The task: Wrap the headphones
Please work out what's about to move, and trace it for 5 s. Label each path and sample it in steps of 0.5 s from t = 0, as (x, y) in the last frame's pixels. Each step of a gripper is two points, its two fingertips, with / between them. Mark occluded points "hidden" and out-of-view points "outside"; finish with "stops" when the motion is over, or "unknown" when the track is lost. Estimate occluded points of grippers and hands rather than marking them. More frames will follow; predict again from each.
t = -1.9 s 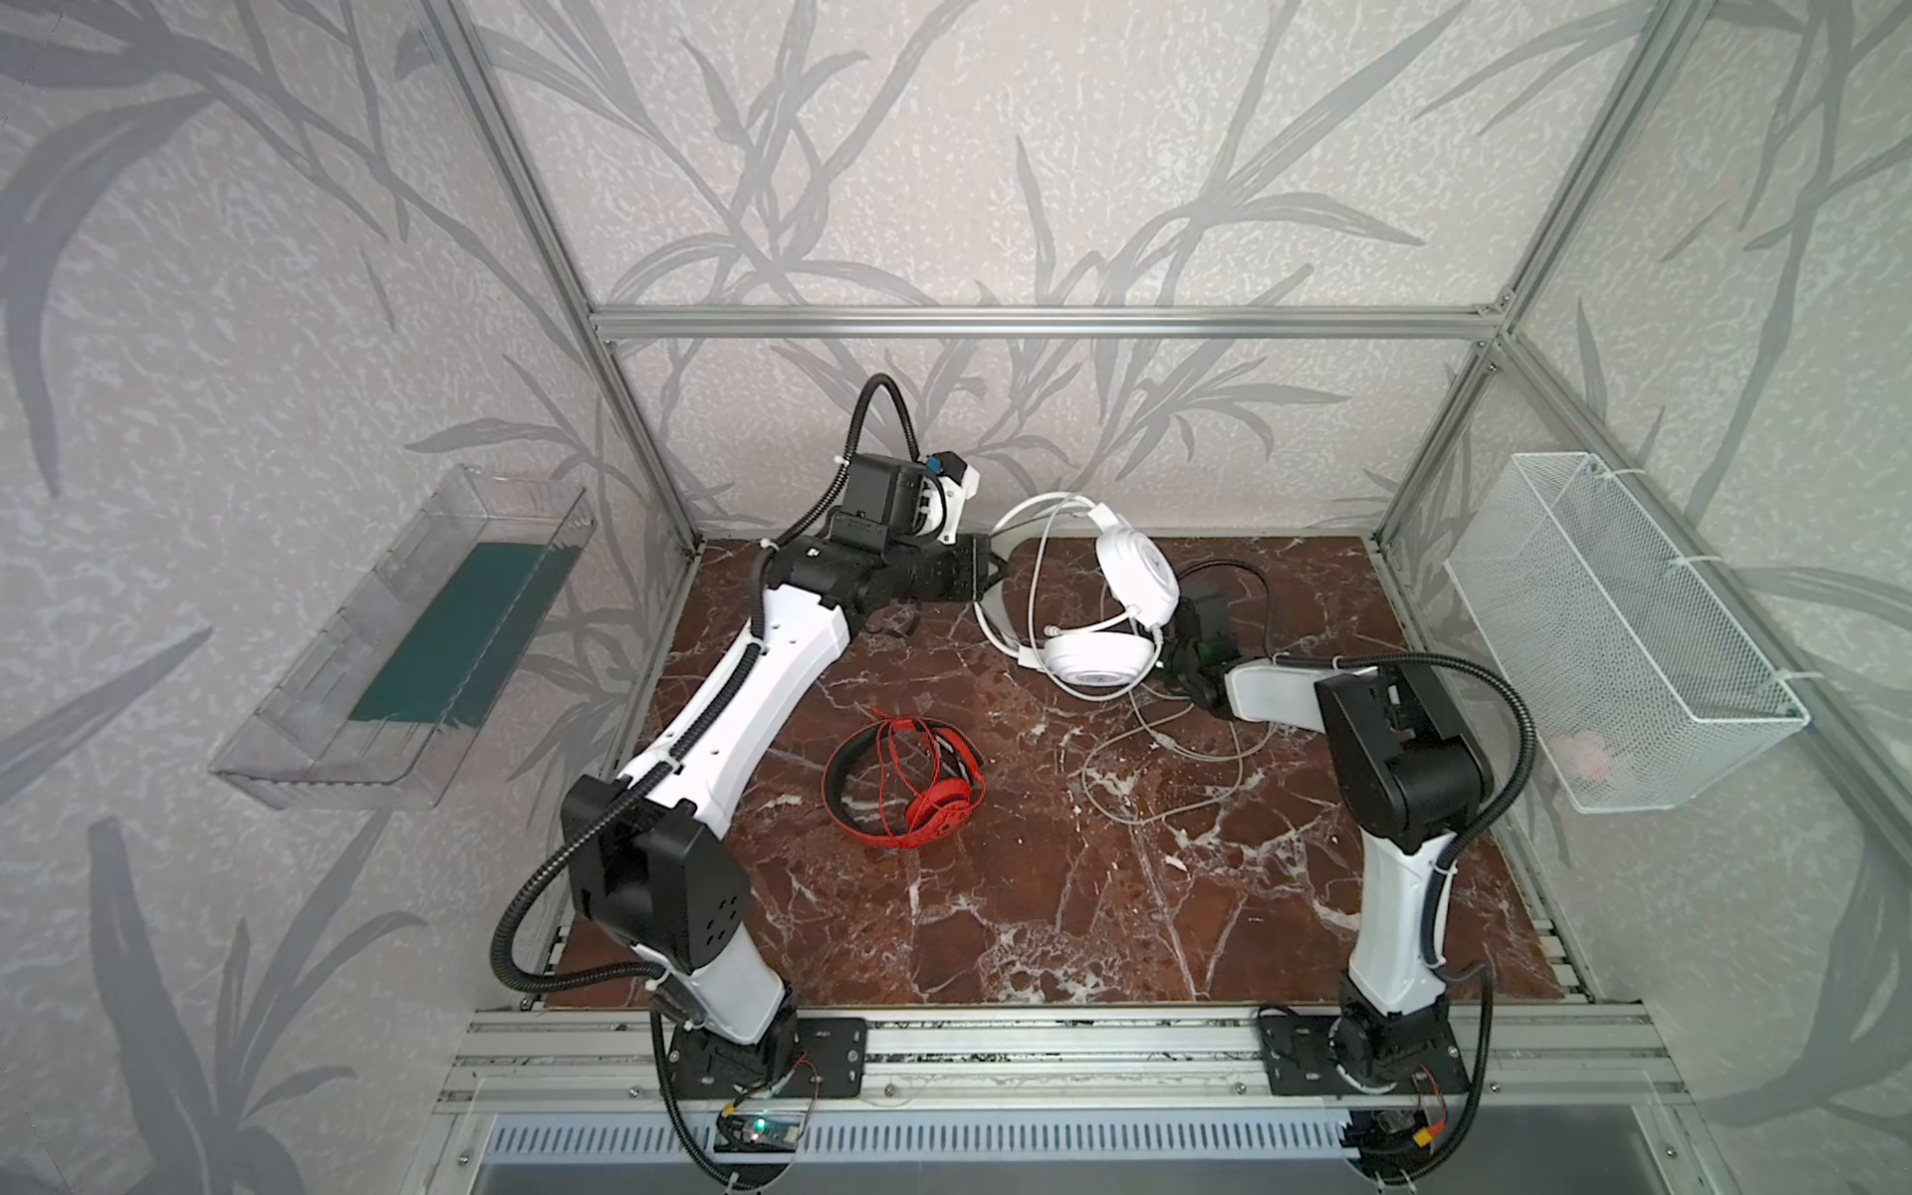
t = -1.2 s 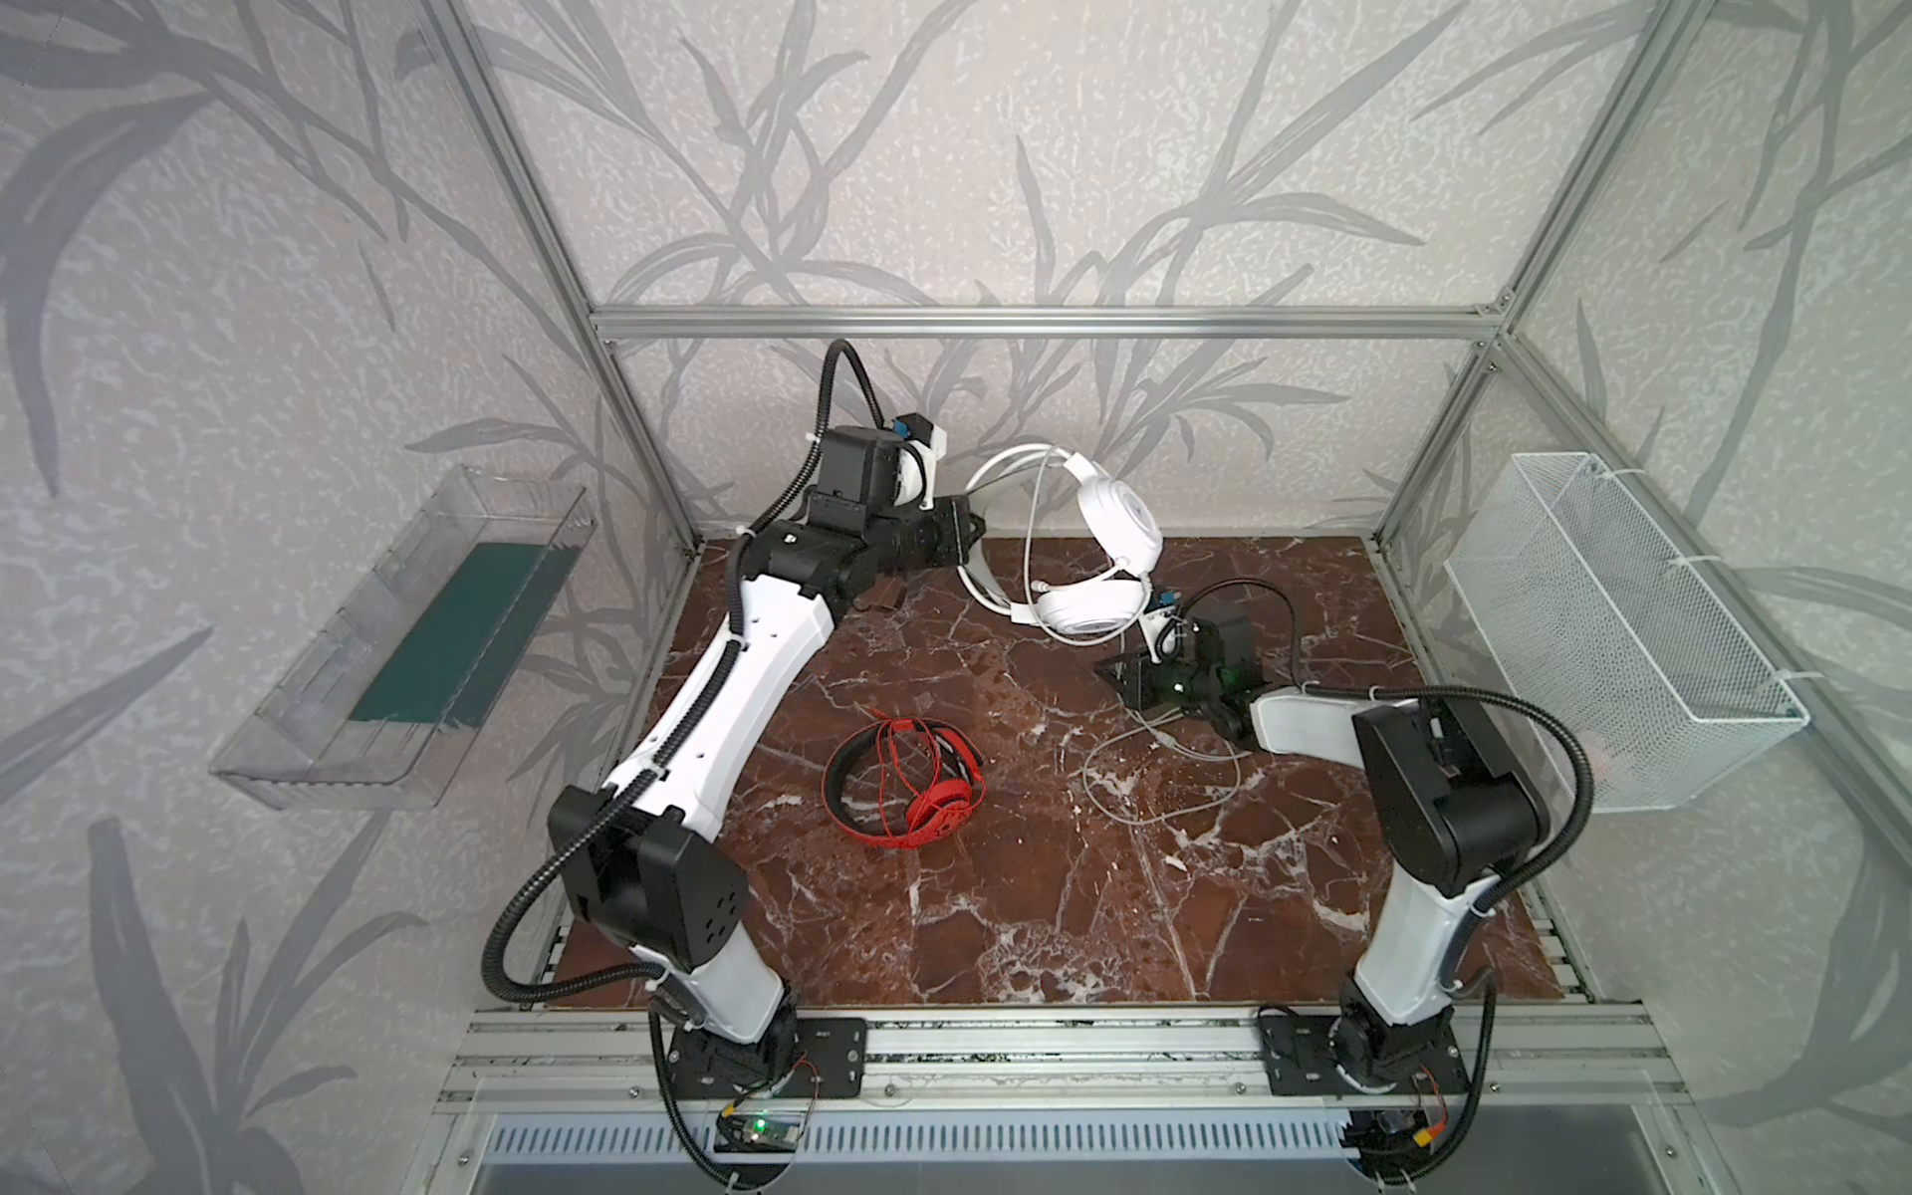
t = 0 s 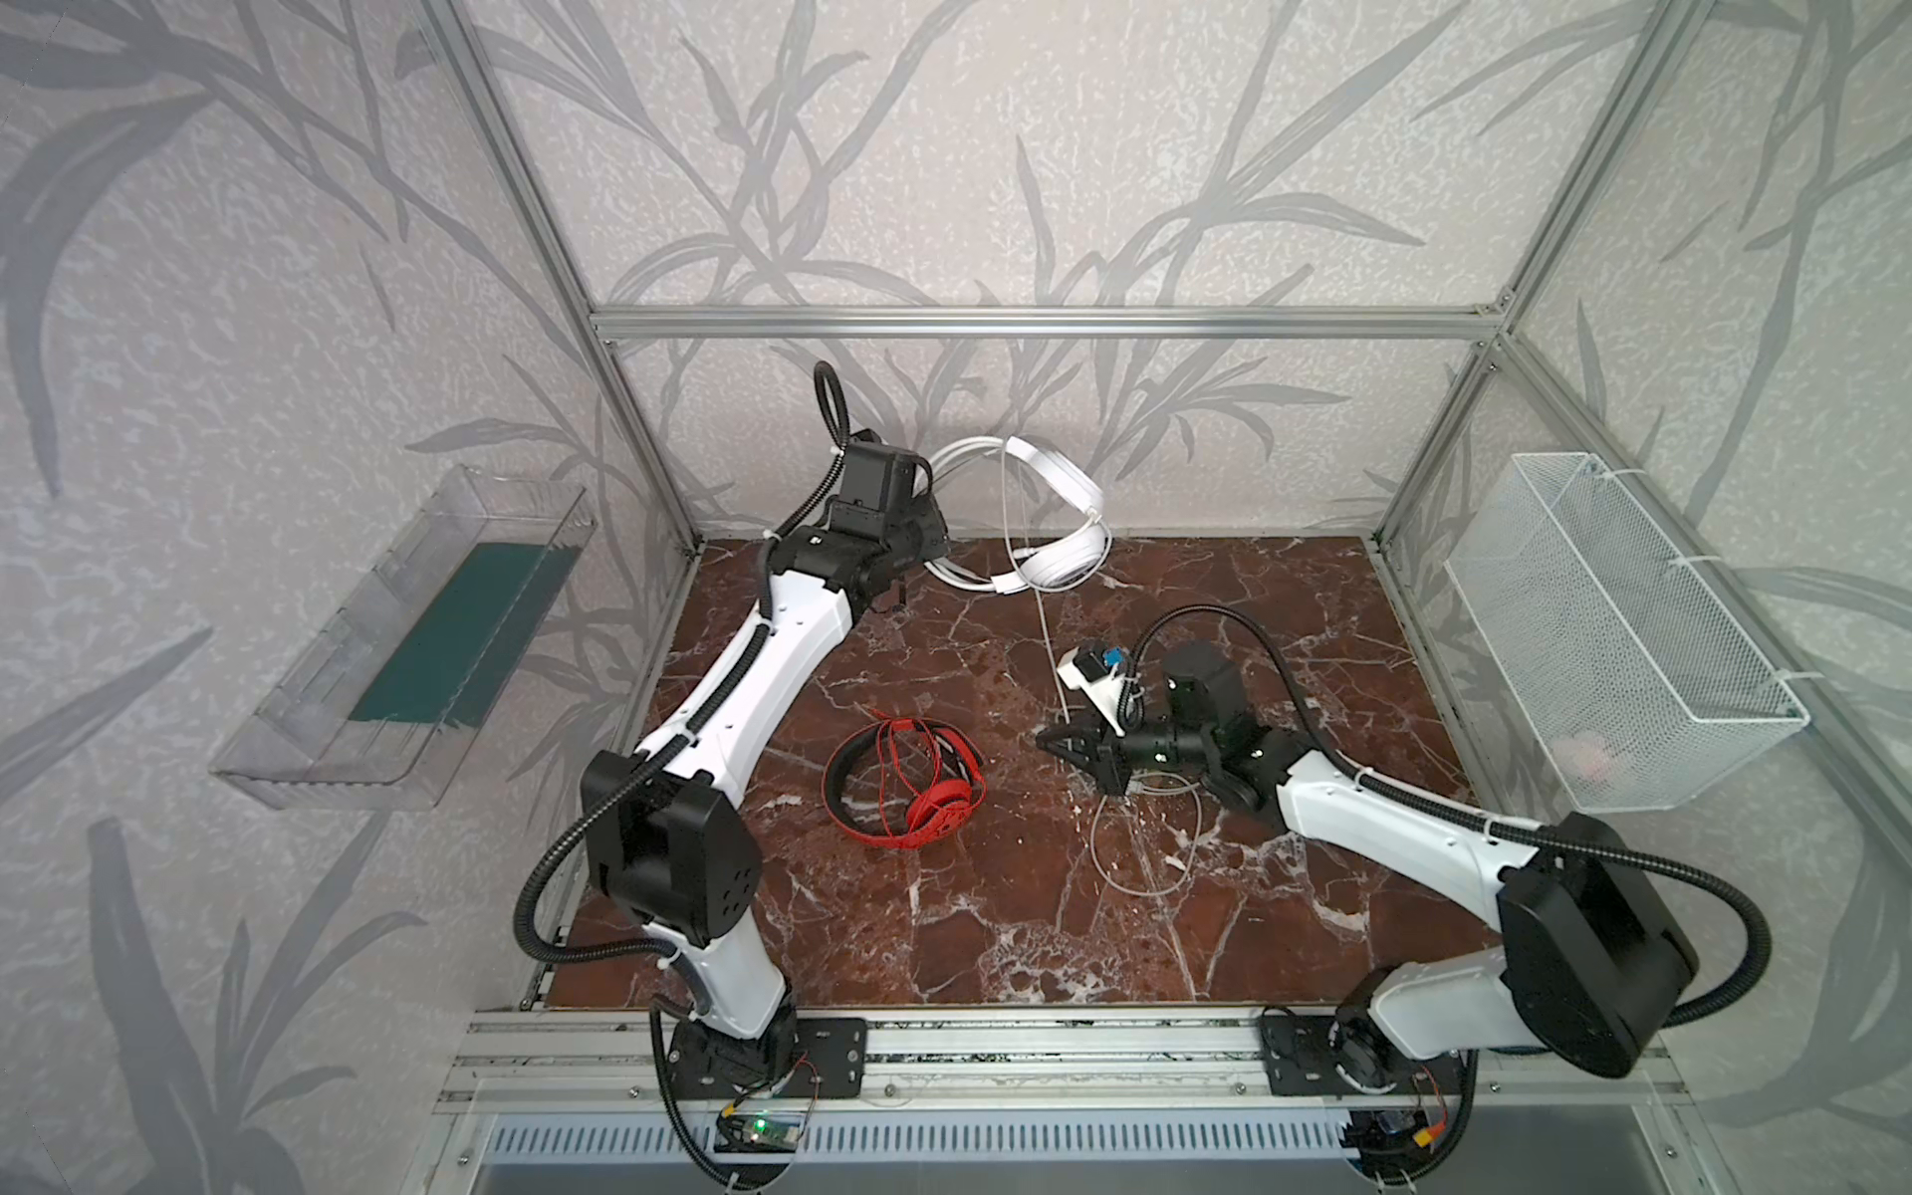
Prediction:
white wired headphones: (1022, 520) (1031, 566) (1032, 586) (1028, 570) (1028, 513) (1025, 457) (1027, 445) (1034, 448) (1031, 448) (1025, 469) (1019, 490)
robot's left gripper: (922, 524)/(922, 523) (935, 555)/(936, 555) (946, 565)/(947, 565) (929, 536)/(929, 536) (921, 499)/(921, 499) (910, 451)/(911, 451) (911, 438)/(911, 438) (915, 438)/(915, 438) (913, 441)/(914, 441) (915, 450)/(915, 450) (911, 480)/(912, 480)
robot's right gripper: (1038, 743)/(1038, 742) (1032, 743)/(1032, 742) (1054, 736)/(1055, 735) (1063, 777)/(1063, 776) (1042, 780)/(1042, 776) (1024, 791)/(1026, 783) (1024, 778)/(1037, 759) (1033, 707)/(1060, 691) (999, 697)/(1024, 684) (984, 693)/(1002, 686) (998, 719)/(999, 719)

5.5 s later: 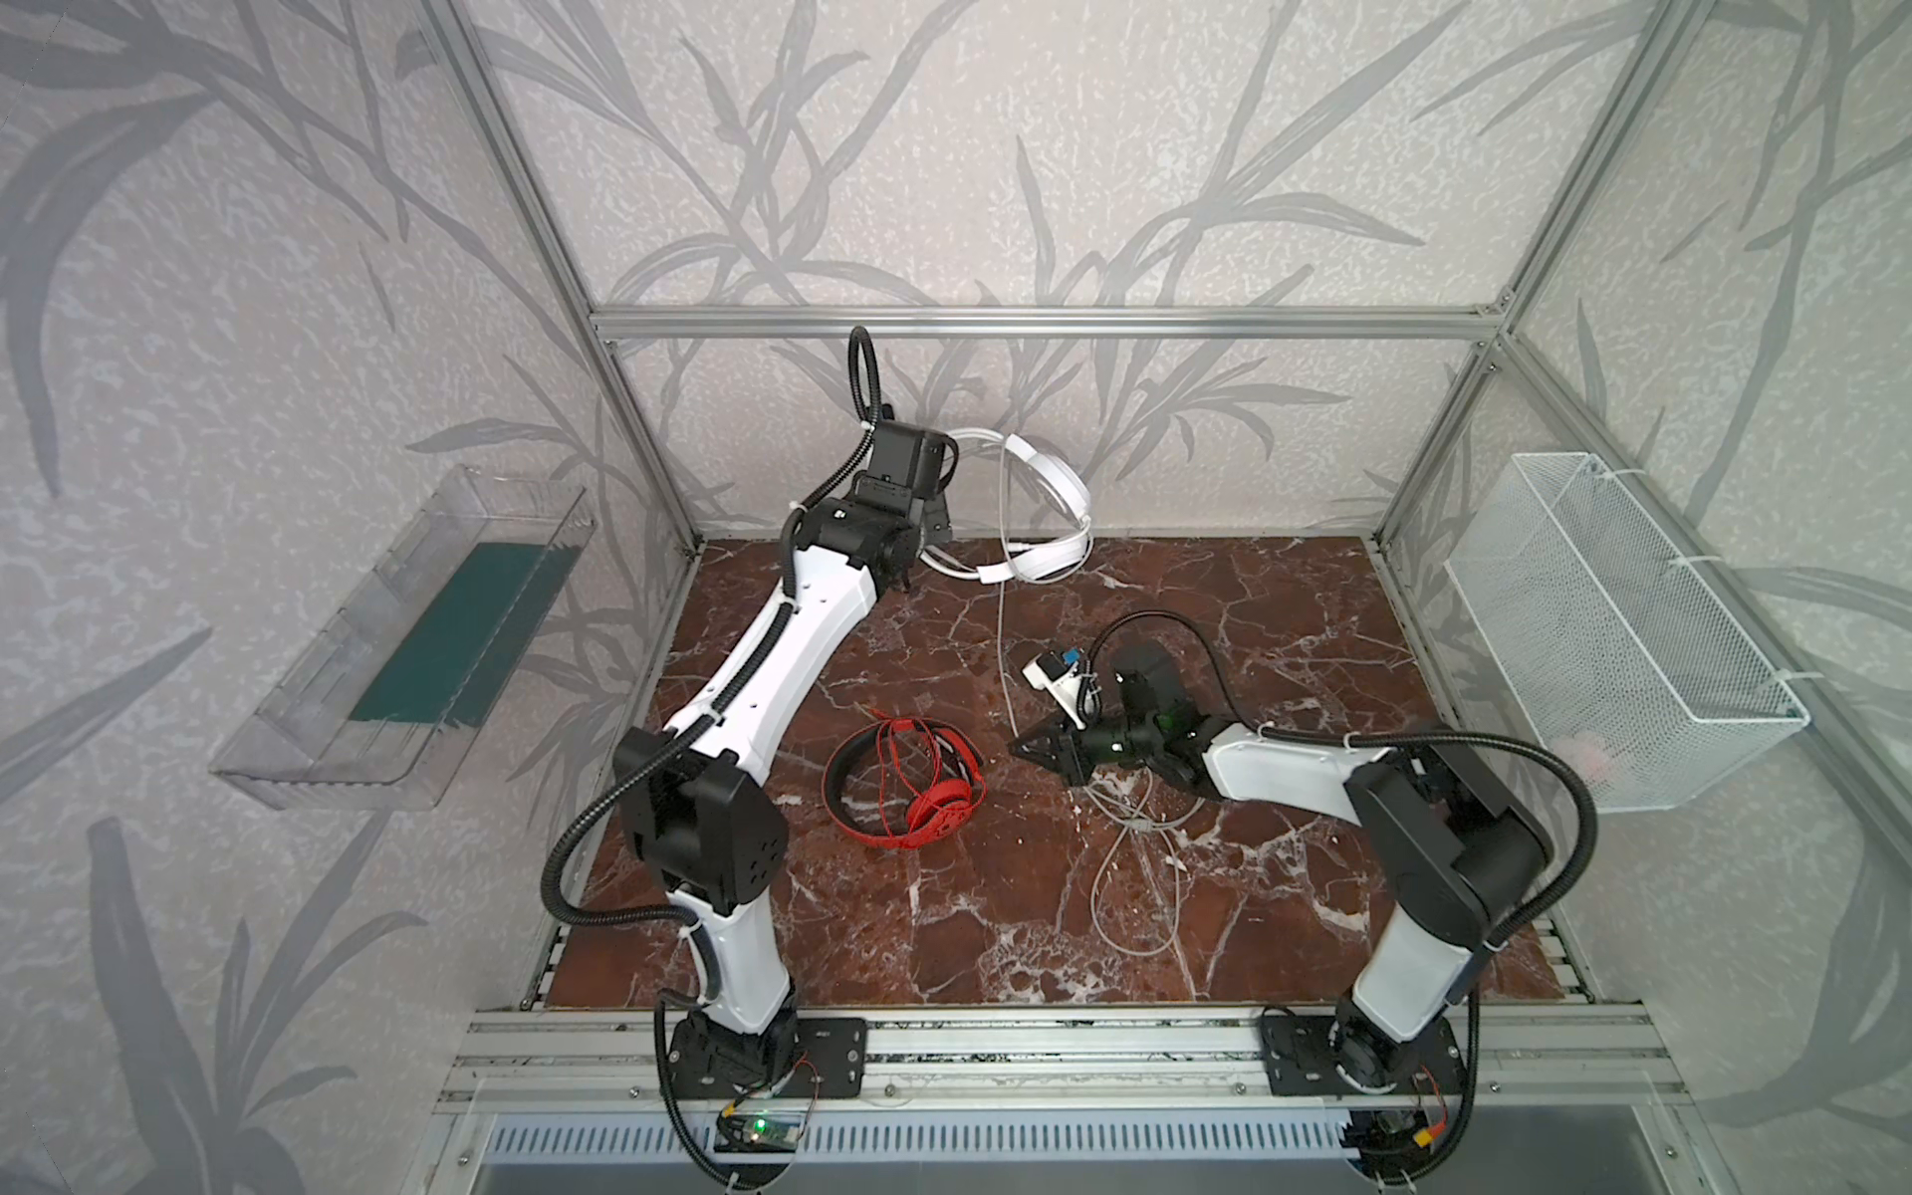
white wired headphones: (1013, 511) (1006, 536) (1001, 583) (1014, 627) (1028, 656) (1040, 675) (1046, 681) (1055, 669) (1058, 630) (1063, 615) (1062, 595)
robot's left gripper: (902, 504)/(903, 503) (898, 523)/(898, 523) (909, 568)/(909, 568) (935, 599)/(935, 599) (956, 616)/(956, 617) (969, 625)/(969, 625) (977, 629)/(977, 629) (986, 623)/(986, 623) (982, 594)/(983, 595) (986, 584)/(986, 584) (974, 565)/(974, 565)
robot's right gripper: (1009, 750)/(1010, 749) (1034, 819)/(1034, 818) (1068, 757)/(1068, 757) (1068, 680)/(1068, 679) (1078, 625)/(1078, 624) (1074, 614)/(1075, 614) (1079, 608)/(1081, 602) (1077, 659)/(1090, 651) (1089, 697)/(1101, 696) (1058, 707)/(1069, 706) (1071, 720)/(1071, 720)

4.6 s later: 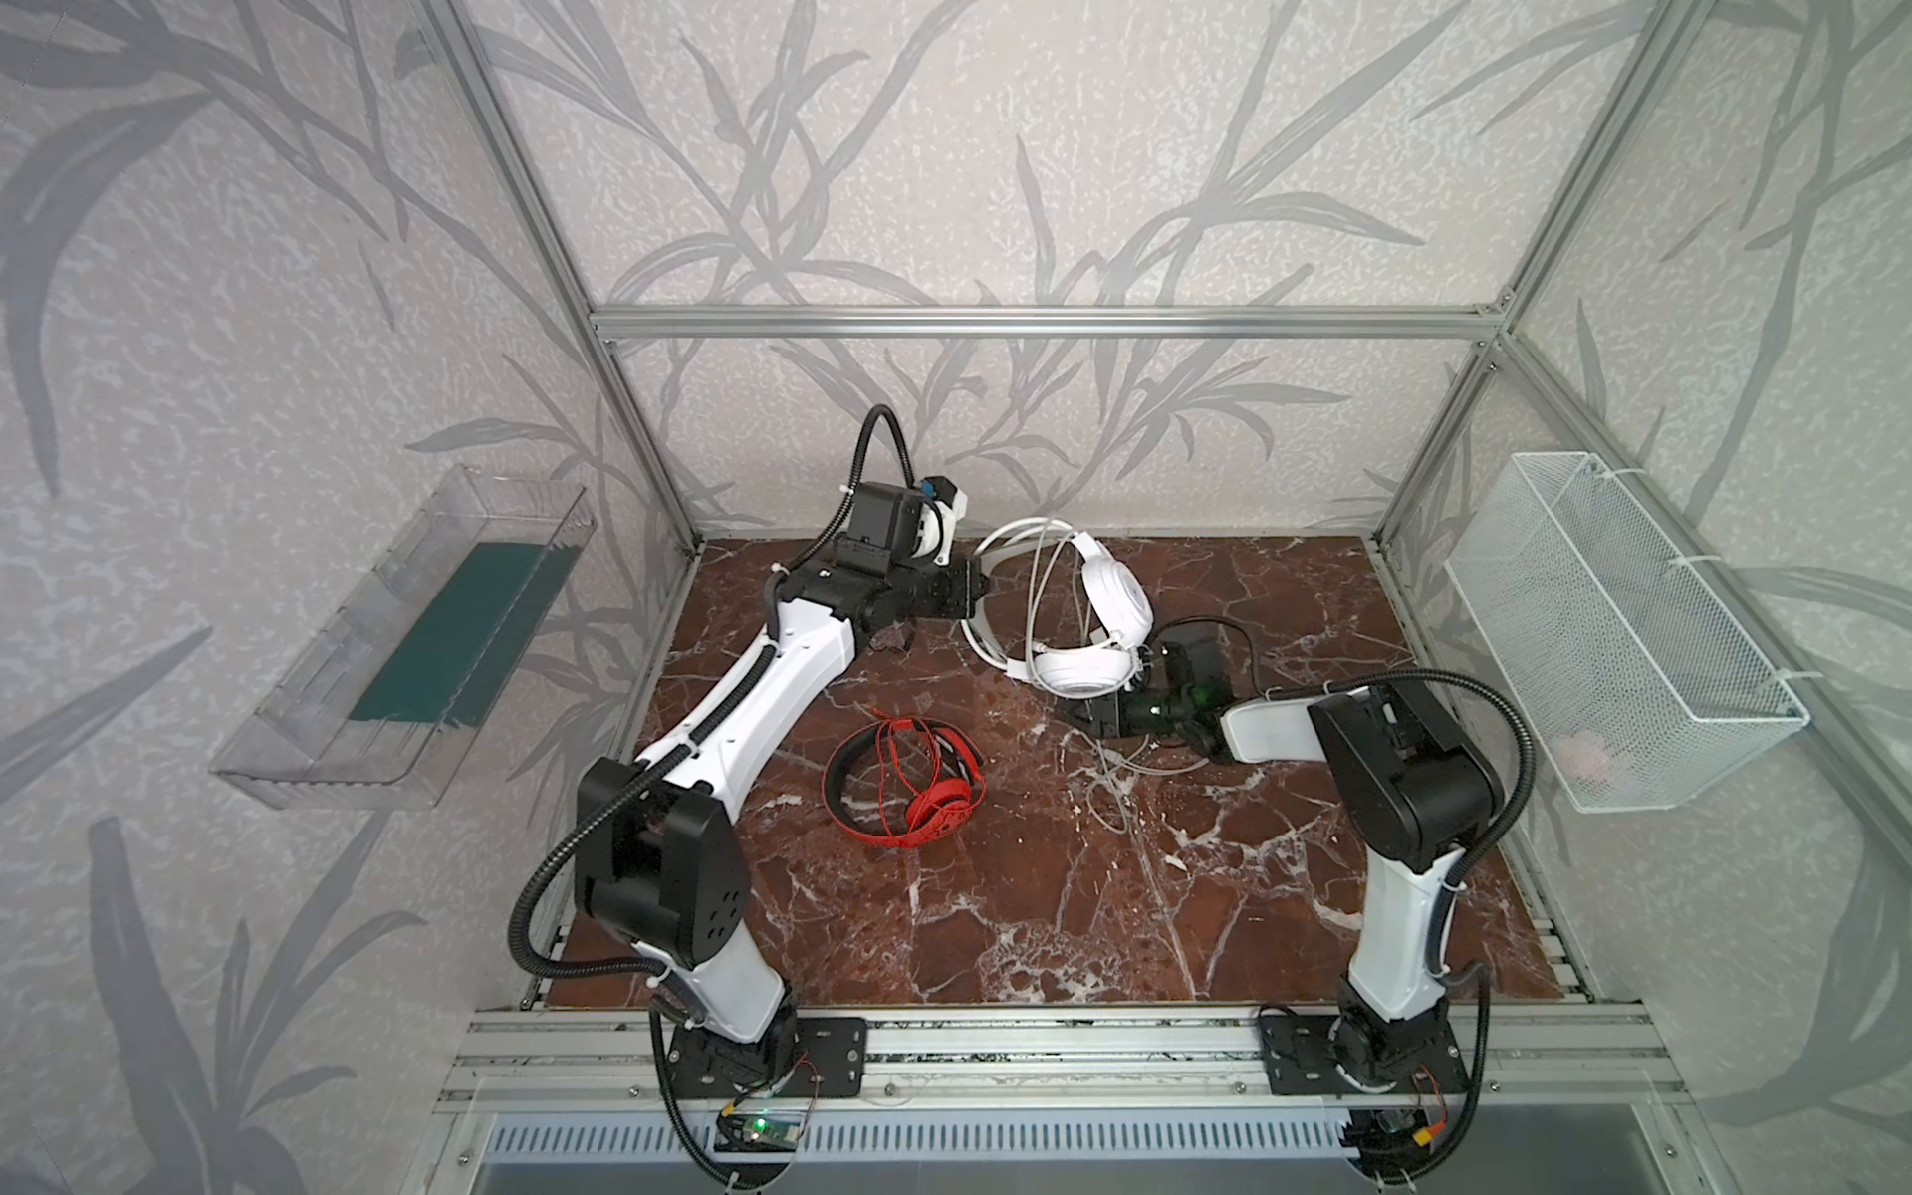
white wired headphones: (1064, 612) (1061, 590) (1059, 568) (1055, 561) (1050, 565) (1044, 570) (1037, 574) (1037, 589) (1049, 616) (1053, 632) (1059, 643)
robot's left gripper: (985, 582)/(985, 582) (972, 563)/(972, 563) (973, 550)/(973, 550) (977, 527)/(977, 527) (968, 557)/(968, 557) (970, 586)/(971, 586) (954, 575)/(955, 575) (962, 575)/(962, 575) (972, 592)/(972, 592) (977, 602)/(977, 602) (985, 607)/(986, 607)
robot's right gripper: (1056, 712)/(1066, 711) (1084, 700)/(1084, 700) (1200, 560)/(1201, 560) (1165, 629)/(1166, 629) (1146, 582)/(1147, 581) (1104, 580)/(1104, 579) (1097, 646)/(1097, 646) (1072, 644)/(1072, 644) (1080, 621)/(1080, 621) (1066, 595)/(1066, 594) (1066, 577)/(1066, 577)

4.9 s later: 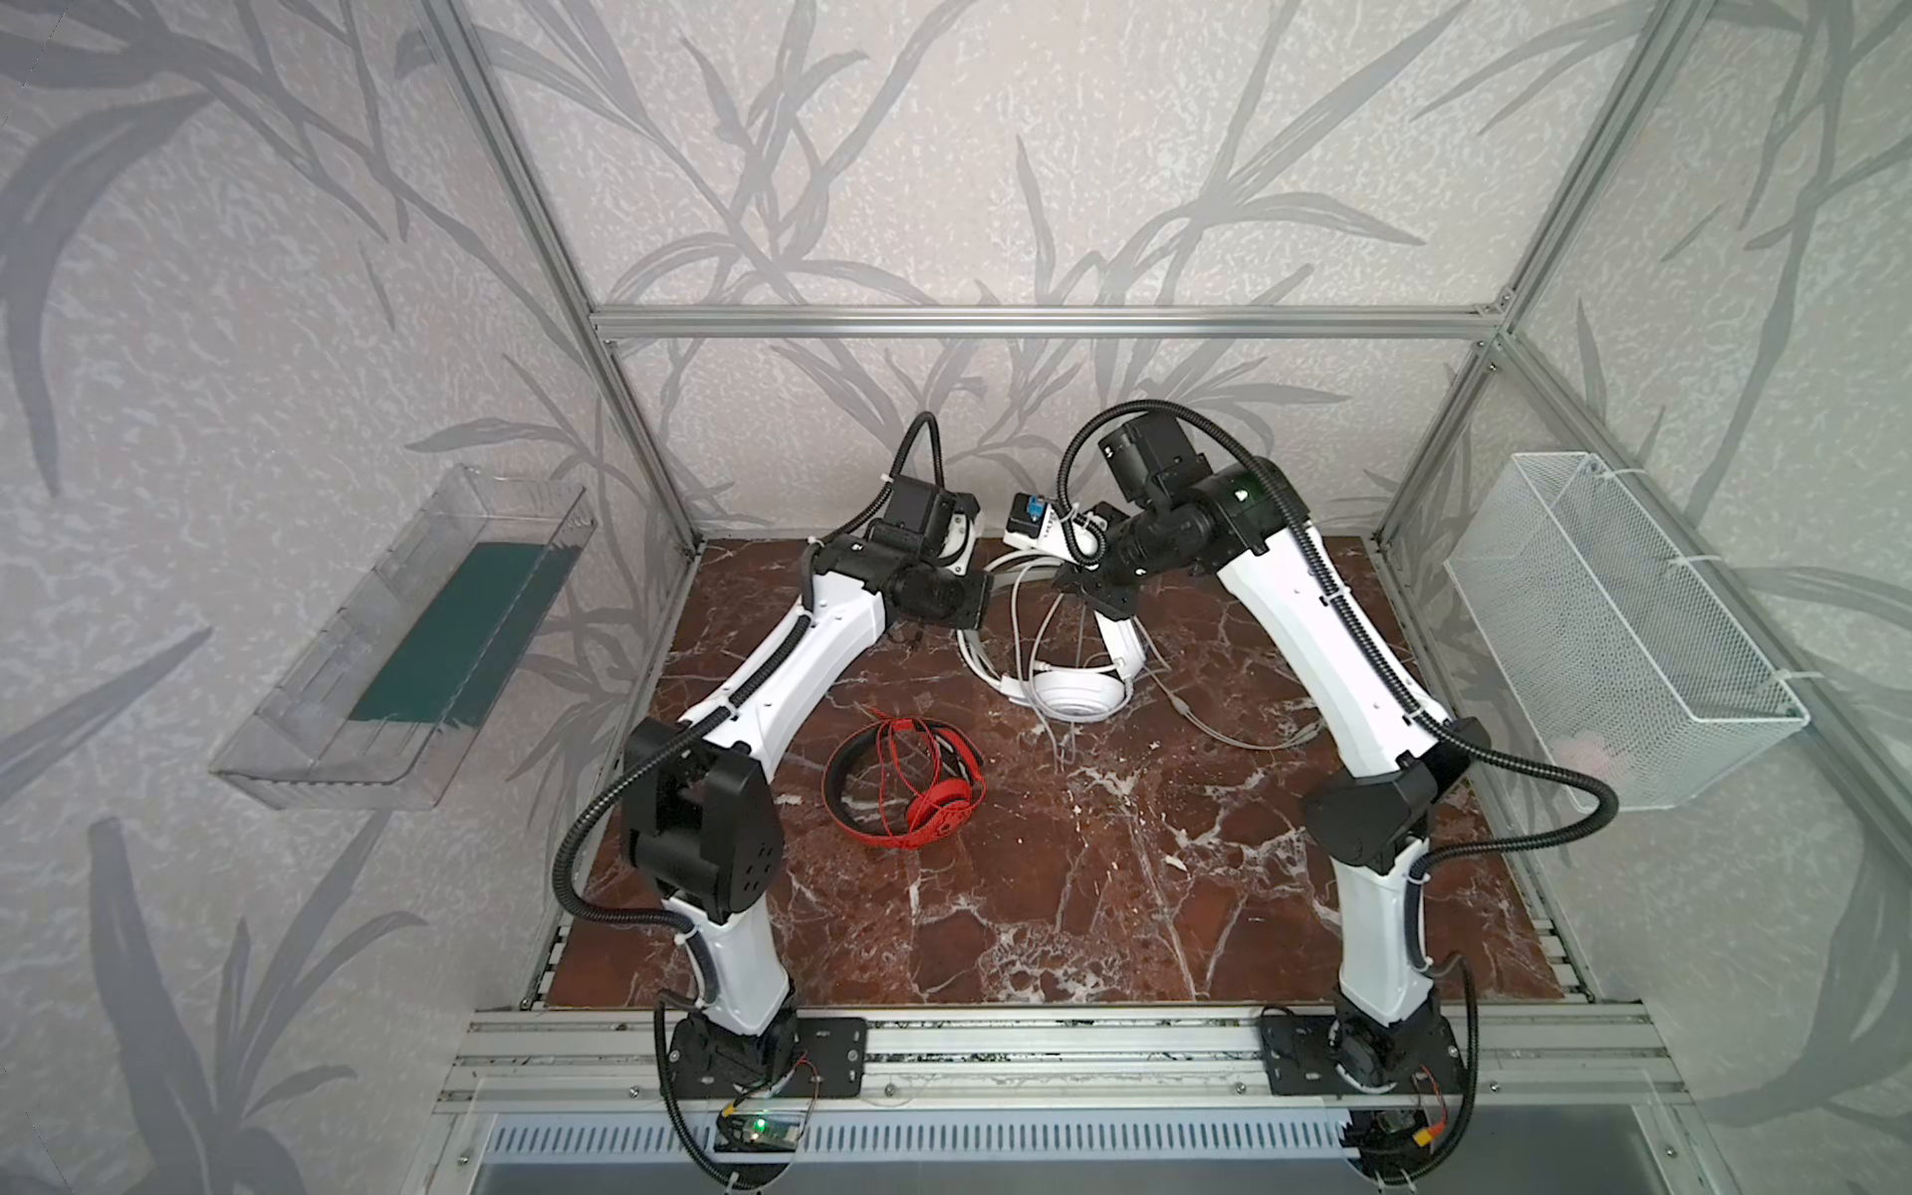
white wired headphones: (1058, 639) (1064, 657) (1072, 651) (1069, 636) (1062, 605) (1052, 550) (1046, 532) (1031, 499) (1024, 482) (1016, 471) (1003, 465)
robot's left gripper: (985, 605)/(985, 605) (992, 619)/(992, 619) (1002, 607)/(1003, 607) (1002, 602)/(1002, 602) (975, 573)/(976, 573) (973, 539)/(973, 539) (963, 527)/(963, 527) (942, 497)/(943, 497) (938, 483)/(938, 483) (933, 480)/(934, 480) (905, 476)/(905, 475)
robot's right gripper: (1056, 586)/(1056, 586) (1107, 544)/(1107, 544) (1141, 565)/(1141, 565) (1163, 602)/(1163, 602) (1158, 620)/(1158, 620) (1126, 653)/(1130, 654) (1107, 681)/(1116, 682) (1101, 706)/(1112, 707) (1087, 721)/(1097, 721) stops

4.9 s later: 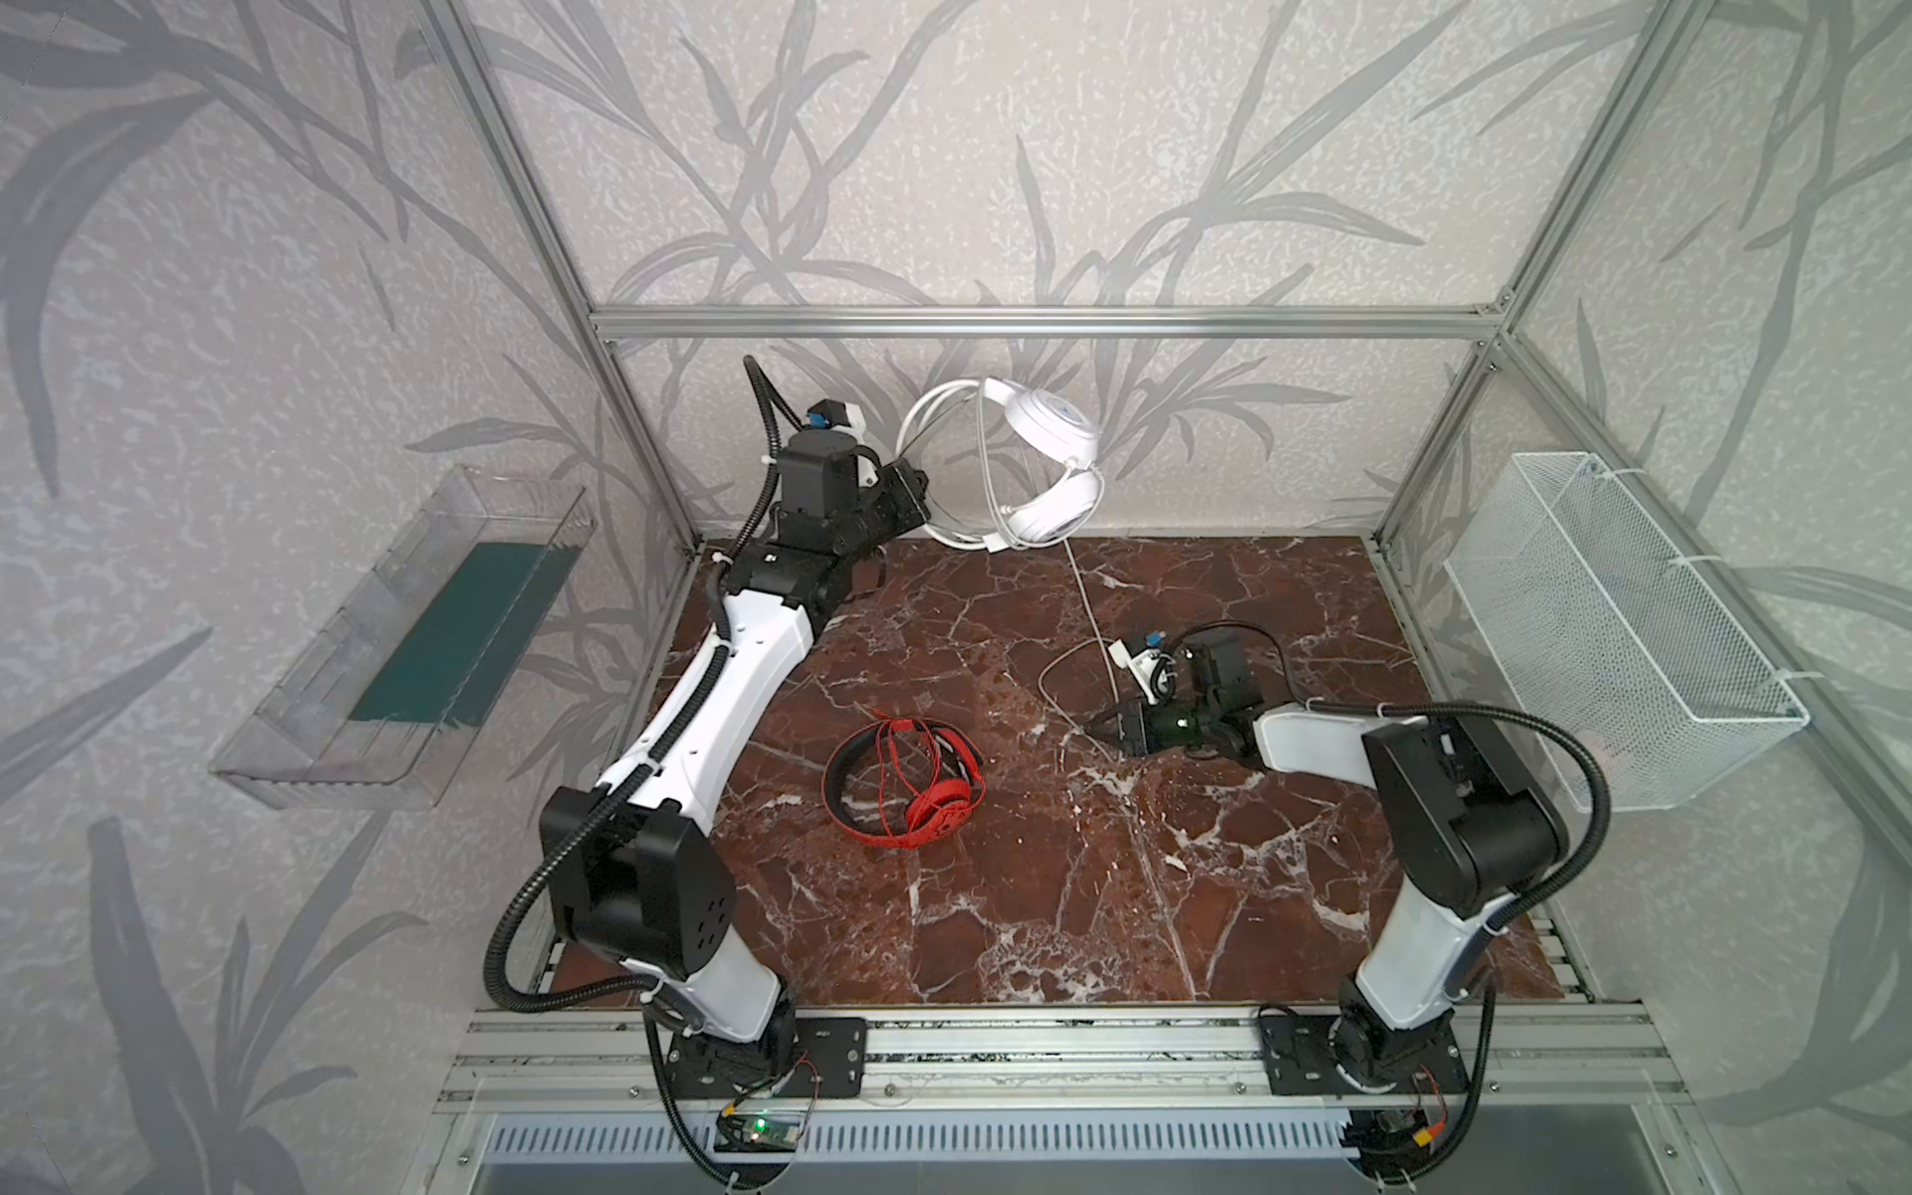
white wired headphones: (1010, 466) (983, 462) (992, 490) (1031, 546) (1031, 592) (1037, 627) (1046, 660) (1055, 683) (1065, 686) (1074, 674) (1082, 659)
robot's left gripper: (918, 477)/(918, 477) (882, 483)/(883, 483) (885, 510)/(885, 510) (932, 532)/(932, 532) (941, 559)/(942, 559) (980, 580)/(980, 580) (985, 600)/(985, 600) (1001, 615)/(1001, 615) (1009, 616)/(1009, 616) (1014, 617)/(1015, 617) (1014, 601)/(1014, 602)
robot's right gripper: (1085, 730)/(1085, 730) (1065, 751)/(1065, 751) (1029, 775)/(1029, 775) (1043, 752)/(1043, 751) (1078, 703)/(1078, 702) (1092, 686)/(1092, 685) (1115, 666)/(1115, 665) (1118, 637)/(1118, 637) (1116, 617)/(1117, 612) (1104, 632)/(1112, 619) (1085, 643)/(1099, 635)

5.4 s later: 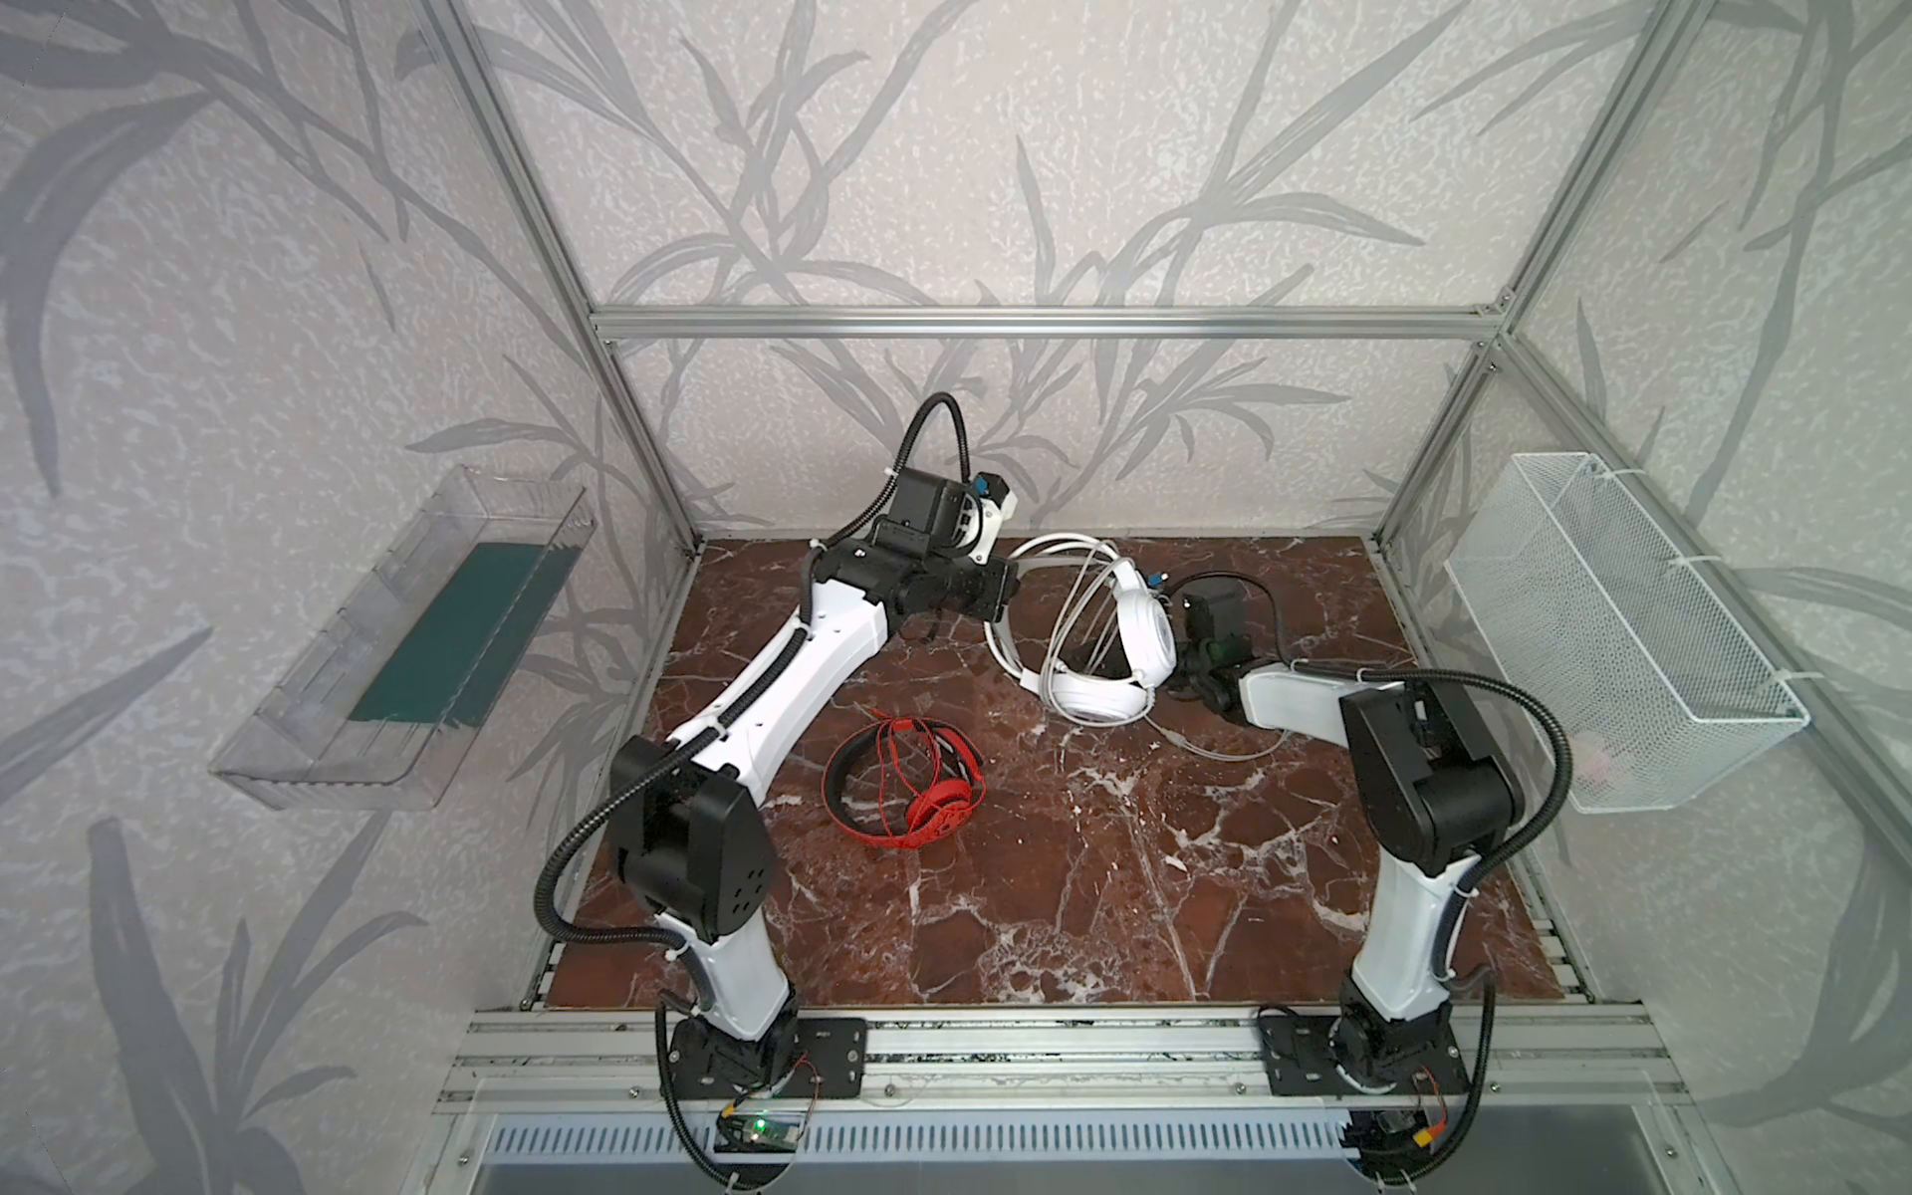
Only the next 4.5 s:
white wired headphones: (1087, 633) (1093, 612) (1090, 603) (1090, 575) (1090, 571) (1092, 565) (1089, 560) (1073, 546) (1050, 532) (1034, 529)
robot's left gripper: (1017, 585)/(1017, 585) (1017, 569)/(1017, 569) (1010, 563)/(1010, 563) (1007, 535)/(1007, 535) (1006, 534)/(1006, 534) (1004, 528)/(1004, 528) (999, 524)/(1000, 524) (984, 518)/(984, 518) (951, 508)/(951, 508) (925, 529)/(925, 529)
robot's right gripper: (1065, 659)/(1078, 659) (1050, 664)/(1063, 664) (1068, 678)/(1088, 670) (1079, 682)/(1104, 670) (1077, 693)/(1102, 683) (1080, 688)/(1105, 680) (1075, 687)/(1089, 683) (1076, 719)/(1076, 719) (1067, 755)/(1067, 755) (1064, 782)/(1065, 781)

